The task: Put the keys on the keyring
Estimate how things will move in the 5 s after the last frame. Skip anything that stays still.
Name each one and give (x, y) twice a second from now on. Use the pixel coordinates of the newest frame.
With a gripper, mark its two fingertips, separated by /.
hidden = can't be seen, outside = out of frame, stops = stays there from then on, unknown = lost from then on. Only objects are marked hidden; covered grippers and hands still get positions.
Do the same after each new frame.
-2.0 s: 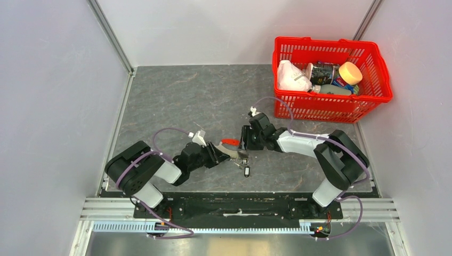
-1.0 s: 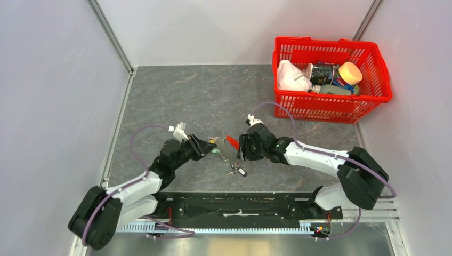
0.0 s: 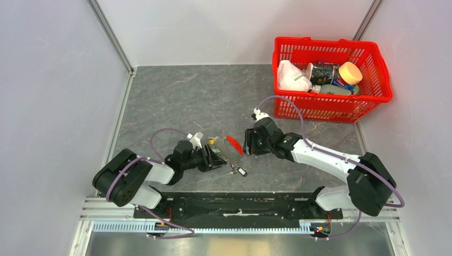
robot's right gripper: (244, 150)/(254, 149) (244, 152)/(255, 151) (245, 153)/(255, 151) (244, 153)/(254, 152) (244, 153)/(255, 152) (241, 154)/(251, 153) (237, 153)/(247, 153) (235, 152)/(245, 151) stops

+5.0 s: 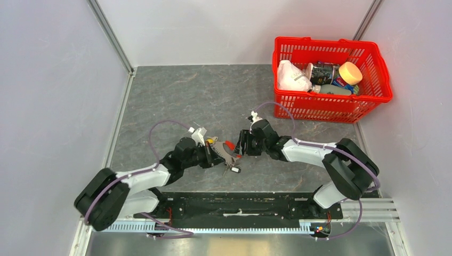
keyring holder with red handle and tagged keys: (227, 153) (230, 166) (232, 169) (232, 187) (232, 187) (232, 186) (232, 184) (230, 183) (229, 181) stops
robot's left gripper: (224, 160)/(224, 160) (225, 161)/(225, 161) (229, 163)/(229, 163) (229, 176)/(229, 176) (229, 176)/(229, 176) (228, 175)/(228, 175) (227, 174)/(227, 174) (226, 174)/(226, 174) (227, 171)/(227, 171) (227, 168)/(227, 168) (227, 167)/(227, 167)
robot's right gripper: (234, 152)/(244, 152) (237, 152)/(247, 150) (239, 155)/(244, 148) (239, 163)/(240, 156) (231, 177)/(231, 170) (227, 177)/(227, 172) (225, 179)/(225, 176) (225, 178)/(225, 176) (226, 175)/(226, 173) (229, 182)/(229, 174) (227, 178)/(228, 170)

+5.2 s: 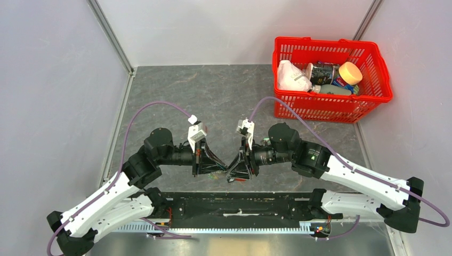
robot's left gripper: (227, 167)/(227, 167) (226, 168)/(226, 168) (226, 166)/(226, 168) (225, 159)/(226, 168) (223, 159)/(224, 167) (225, 160)/(226, 168) (227, 162)/(227, 166) (227, 163)/(227, 164) (227, 165)/(227, 165) (227, 170)/(227, 170) (227, 175)/(227, 175)
robot's right gripper: (226, 175)/(228, 169) (226, 169)/(226, 169) (227, 169)/(227, 169) (227, 169)/(227, 169) (231, 169)/(231, 169) (231, 165)/(231, 165) (230, 164)/(230, 164) (230, 164)/(230, 164) (230, 165)/(231, 164) (240, 168)/(242, 158) (234, 173)/(236, 165)

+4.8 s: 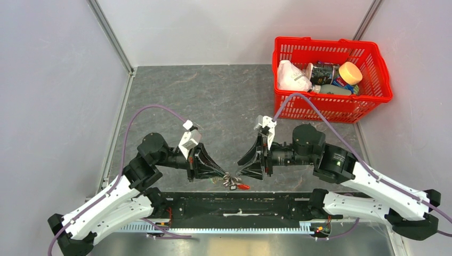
robot's right gripper: (236, 172)/(237, 164) (233, 174)/(234, 166) (229, 175)/(230, 168) (232, 172)/(233, 164) (231, 170)/(232, 163) (234, 156)/(239, 150) (237, 160)/(241, 152) (235, 169)/(237, 161) (233, 172)/(234, 164) (230, 174)/(231, 167) (230, 175)/(230, 170)

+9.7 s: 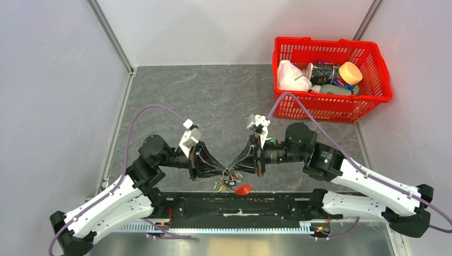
keyring holder with red handle and tagged keys: (232, 182) (231, 187) (222, 200) (205, 215) (197, 223) stops
key with green tag: (268, 141) hidden hidden hidden hidden hidden hidden hidden hidden hidden (246, 130)
robot's left gripper: (228, 172)/(228, 172) (229, 174)/(229, 174) (224, 186)/(224, 186) (193, 215)/(193, 215) stops
robot's right gripper: (228, 168)/(228, 168) (239, 169)/(241, 159) (244, 151)/(253, 145) (255, 148)/(265, 147) (258, 140)/(267, 143) (260, 140)/(267, 143) (262, 139)/(267, 141) (262, 138)/(267, 140) (264, 140)/(265, 140) (264, 138)/(264, 138) (257, 128)/(257, 128)

